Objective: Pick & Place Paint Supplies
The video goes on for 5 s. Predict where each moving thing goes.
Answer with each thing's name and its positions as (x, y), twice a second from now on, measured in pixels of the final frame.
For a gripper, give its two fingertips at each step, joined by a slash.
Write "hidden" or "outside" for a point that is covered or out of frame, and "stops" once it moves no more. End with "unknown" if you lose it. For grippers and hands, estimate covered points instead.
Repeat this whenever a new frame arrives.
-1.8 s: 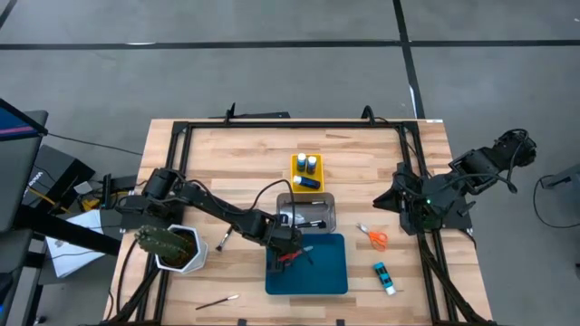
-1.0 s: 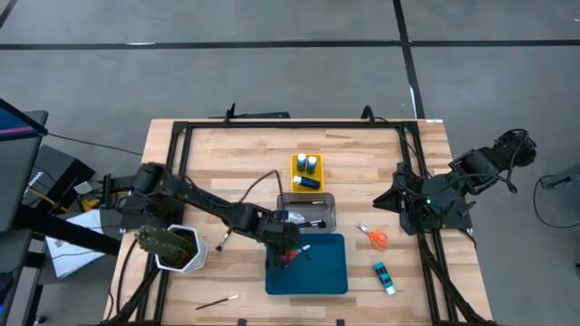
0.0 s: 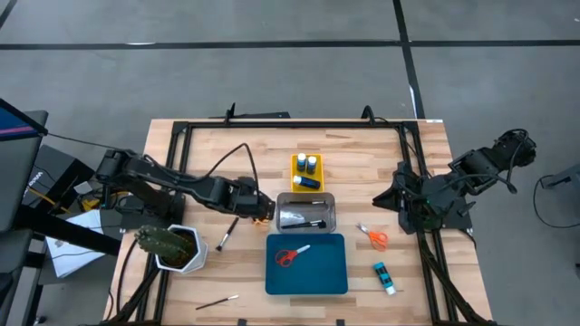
yellow-handled scissors: (259, 217) (259, 217) hidden hidden hidden hidden hidden hidden (256, 209) (260, 200) (275, 202)
robot's left gripper: (258, 208)/(260, 208) (251, 217)/(255, 216) (254, 224)/(258, 222) (256, 228)/(260, 226) (253, 224)/(256, 222) (250, 222)/(250, 222) (253, 220)/(253, 220) (253, 215)/(253, 215) (250, 211)/(250, 211) (256, 207)/(256, 207) (273, 208)/(273, 208)

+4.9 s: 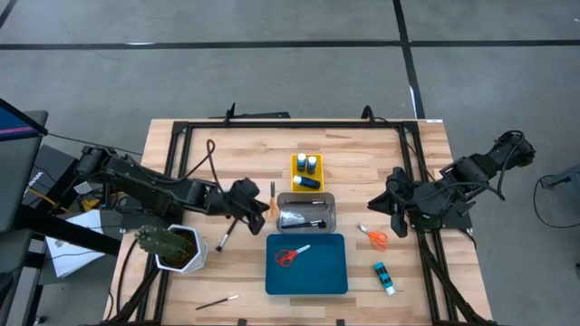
yellow-handled scissors: (273, 201) (284, 204) (299, 217) (314, 238) (308, 251) (301, 261) (294, 259) stops
robot's left gripper: (269, 207)/(269, 207) (285, 204)/(285, 204) (292, 212)/(292, 212) (313, 235)/(313, 235) (316, 254)/(316, 254) (296, 258)/(296, 258) (289, 256)/(289, 256) (287, 253)/(287, 253) stops

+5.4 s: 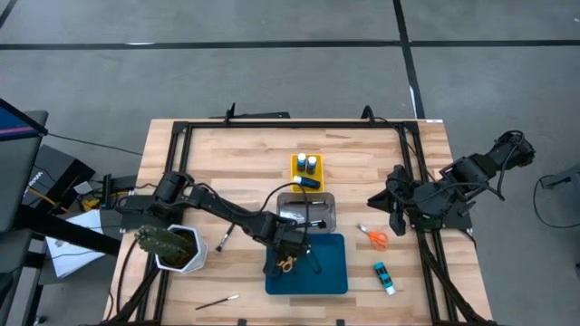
yellow-handled scissors: (292, 258) (291, 257) (291, 255) (291, 255) (291, 255) (291, 255) (291, 253) (290, 248) stops
robot's left gripper: (287, 255)/(287, 255) (287, 254)/(287, 254) (286, 252)/(286, 252) (286, 252)/(286, 252) (286, 252)/(286, 252) (286, 252)/(285, 252) (286, 250)/(285, 254) (288, 247)/(286, 254) (297, 243)/(296, 250) (298, 226)/(297, 234) (293, 208)/(293, 217)
robot's right gripper: (368, 204)/(368, 201) (368, 203)/(368, 201) (368, 203)/(368, 201) (368, 203)/(368, 201) (368, 203)/(368, 201) (368, 203)/(368, 201) (368, 203)/(368, 201) (368, 203)/(368, 201) (368, 203)/(369, 201) (371, 202)/(372, 200) (381, 203)/(382, 201)

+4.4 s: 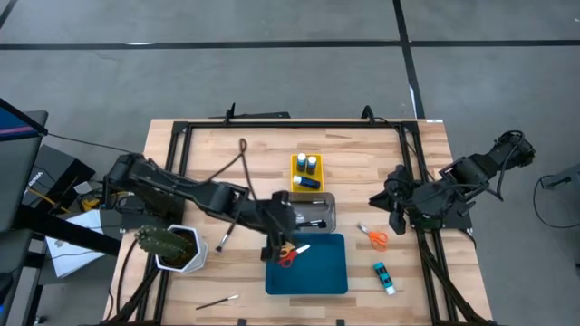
orange-handled scissors: (374, 237) hidden hidden hidden (374, 237) (374, 237) (374, 237) (375, 234) (371, 226) (362, 218) (354, 213)
robot's left gripper: (300, 231)/(299, 239) (292, 208)/(293, 217) (293, 209)/(294, 217) (293, 209)/(294, 217) (293, 209)/(294, 218) (294, 209)/(295, 217) (294, 209)/(295, 217) (294, 209)/(295, 217) (294, 205)/(295, 213) (308, 205)/(311, 212) (311, 199)/(312, 208)
robot's right gripper: (369, 203)/(370, 200) (381, 202)/(382, 200) (375, 220)/(377, 219) (373, 243)/(376, 242) (373, 251)/(375, 250) (373, 242)/(376, 241) (372, 244)/(374, 243) (374, 242)/(374, 242) (371, 234)/(371, 234) (354, 228)/(354, 228) (355, 224)/(355, 224)

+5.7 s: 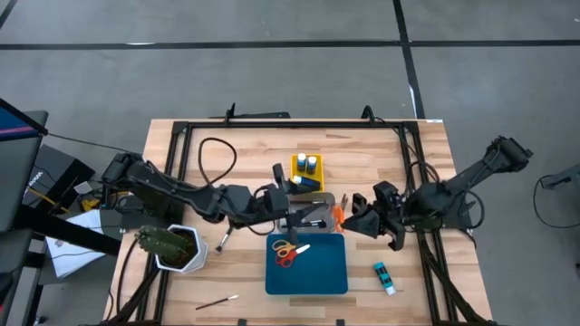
orange-handled scissors: (340, 214) (337, 212) (333, 211) (332, 211) (332, 211) (331, 211) (331, 210) (328, 209) (319, 213) (306, 237) (296, 255)
robot's left gripper: (322, 189)/(325, 201) (323, 198)/(326, 211) (324, 195)/(327, 207) (324, 196)/(327, 208) (326, 195)/(328, 205) (327, 201)/(328, 202) (327, 202)/(327, 202) (326, 202)/(326, 202) (312, 199)/(312, 199) (294, 217)/(294, 217) (293, 252)/(293, 252)
robot's right gripper: (342, 225)/(342, 225) (339, 221)/(339, 221) (334, 222)/(334, 222) (333, 220)/(333, 220) (333, 221)/(333, 221) (332, 220)/(332, 220) (335, 221)/(329, 216) (337, 224)/(329, 217) (338, 227)/(330, 220) (337, 245)/(331, 239) (341, 255)/(336, 248)

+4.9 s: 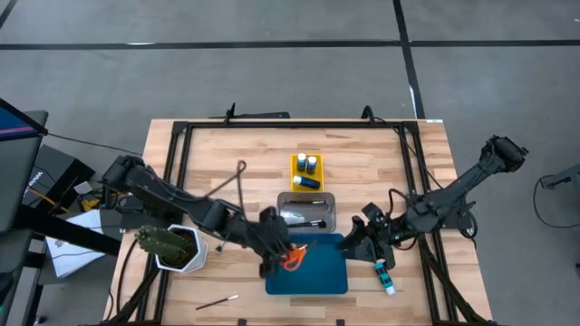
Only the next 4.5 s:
robot's left gripper: (293, 247)/(293, 247) (291, 262)/(291, 262) (285, 249)/(285, 249) (284, 251)/(284, 251) (283, 247)/(283, 247) (281, 244)/(281, 244) (281, 244)/(281, 244) (284, 244)/(284, 245) stops

